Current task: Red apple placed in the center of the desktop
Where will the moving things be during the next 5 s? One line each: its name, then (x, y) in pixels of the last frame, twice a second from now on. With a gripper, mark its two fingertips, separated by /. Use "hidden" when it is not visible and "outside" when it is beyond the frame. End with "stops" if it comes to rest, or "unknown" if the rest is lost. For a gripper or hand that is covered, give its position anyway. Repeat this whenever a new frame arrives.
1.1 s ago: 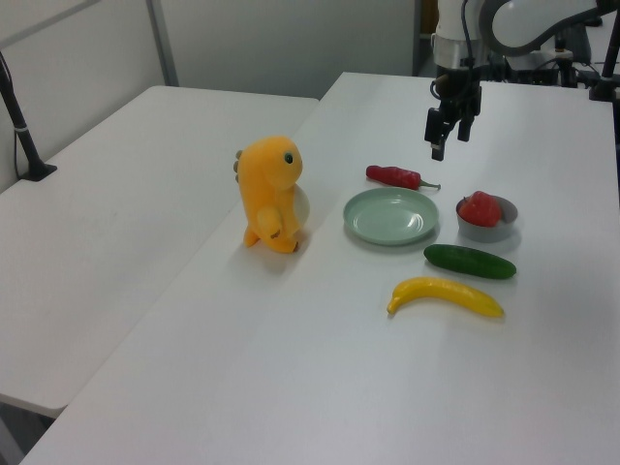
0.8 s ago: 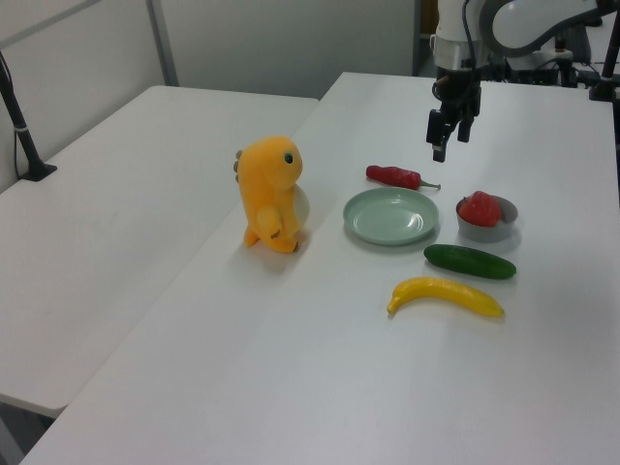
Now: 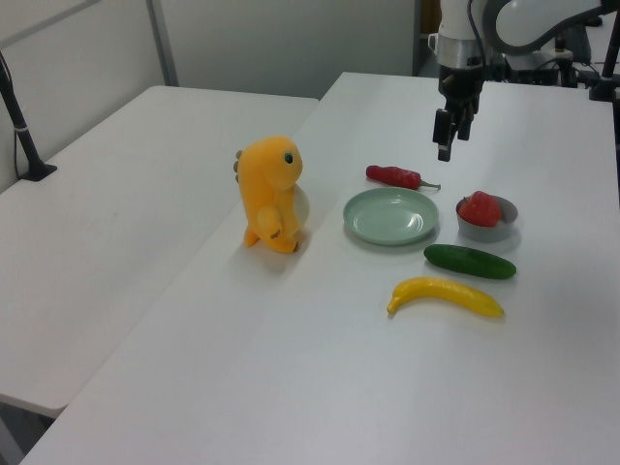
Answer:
red apple: (480, 212) (480, 212) (480, 212) (480, 212) (480, 211) (479, 205) (470, 181) (443, 164) (412, 191) (388, 232) (389, 244)
gripper: (463, 142)/(445, 161) (477, 157)/(465, 178) (491, 177)/(485, 200) (487, 192)/(482, 216) (485, 198)/(481, 215) (484, 196)/(480, 213) (482, 172)/(477, 188) (453, 150)/(446, 162) (415, 175)/(409, 186) (395, 222)/(389, 236) (396, 236)/(392, 251)

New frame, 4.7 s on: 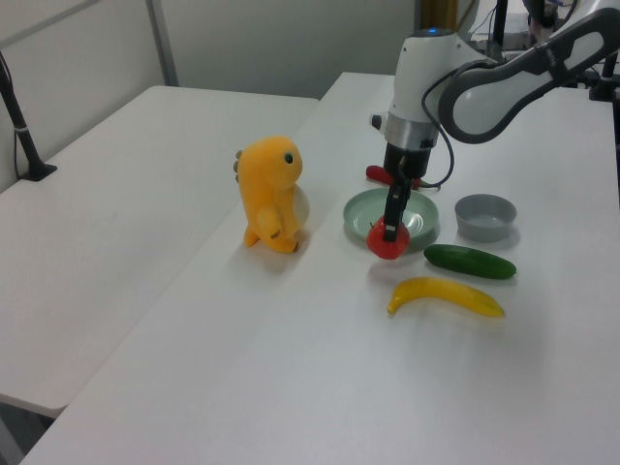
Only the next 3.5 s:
red apple: (388, 238) (390, 247) (378, 263) (372, 269) (376, 265) stops
gripper: (395, 227)/(390, 241) (396, 238)/(392, 254) (398, 229)/(391, 251) (395, 222)/(388, 243) (399, 185)/(387, 204) (434, 130)/(417, 144) (450, 119)/(432, 134) (457, 123)/(441, 142)

